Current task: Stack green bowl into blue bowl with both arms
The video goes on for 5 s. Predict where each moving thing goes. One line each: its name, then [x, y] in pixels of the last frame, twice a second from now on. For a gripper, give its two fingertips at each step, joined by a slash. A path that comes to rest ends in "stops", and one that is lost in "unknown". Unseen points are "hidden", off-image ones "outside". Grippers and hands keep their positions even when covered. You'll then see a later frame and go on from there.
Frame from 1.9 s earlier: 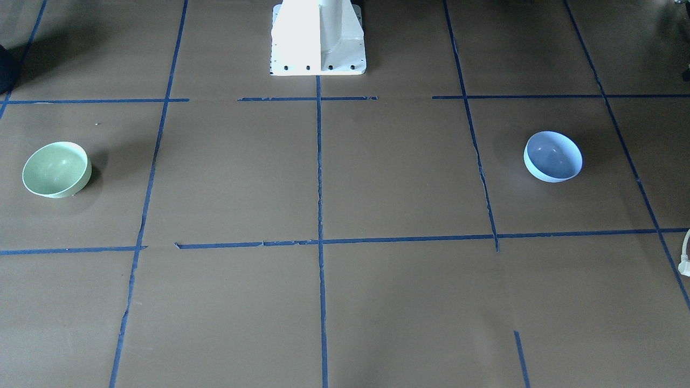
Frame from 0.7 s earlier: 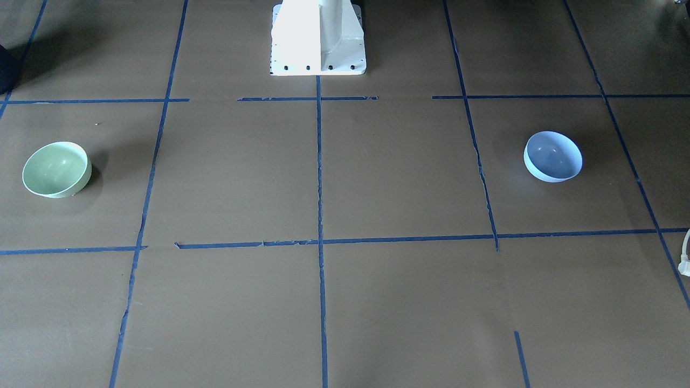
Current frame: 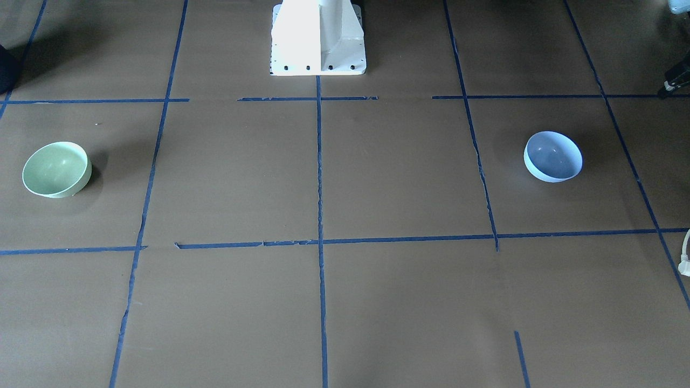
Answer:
blue bowl: [553, 156] [544, 157] [536, 159] [516, 162] [418, 175] [369, 166] [320, 158] stops
robot's left gripper: outside/[660, 97] [622, 143]/[590, 143] [582, 158]/[554, 159] [549, 168]/[541, 169] [421, 171]/[420, 171] [351, 160]/[350, 161] [344, 155]/[342, 155] [348, 153]/[344, 154] [367, 144]/[344, 145] [400, 121]/[365, 123] [407, 117]/[372, 120]
robot's right gripper: outside outside outside outside outside outside outside outside outside [30, 174]/outside [56, 187]/[30, 190]

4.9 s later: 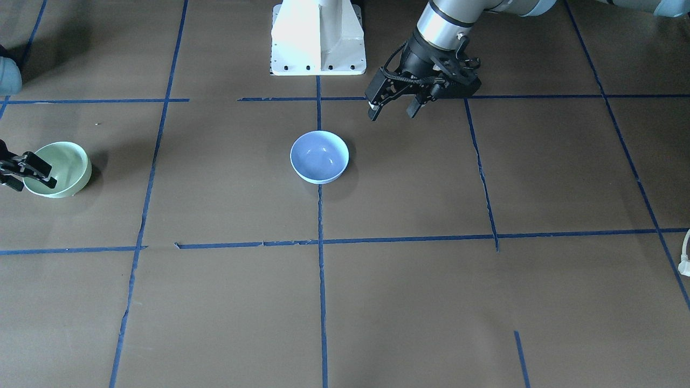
green bowl: [57, 169] [126, 164] [195, 159] [262, 153] [310, 143] [326, 143] [325, 146] [321, 150] stops
robot's left gripper: [407, 118]/[372, 120] [423, 118]/[387, 120] [521, 114]/[482, 112] [573, 109]/[534, 106] [578, 108]/[538, 105] [577, 108]/[538, 105] [577, 108]/[538, 105] [577, 108]/[538, 105] [581, 108]/[541, 105] [642, 106]/[598, 101] outside/[684, 99]
robot's right gripper: [56, 186]/[25, 189] [53, 187]/[48, 188] [117, 175]/[114, 176] [252, 159]/[250, 160] [303, 144]/[301, 145] [305, 147]/[303, 147] [304, 148]/[302, 147] [301, 148]/[292, 148] [299, 135]/[265, 133] [190, 135]/[149, 135] [16, 140]/outside

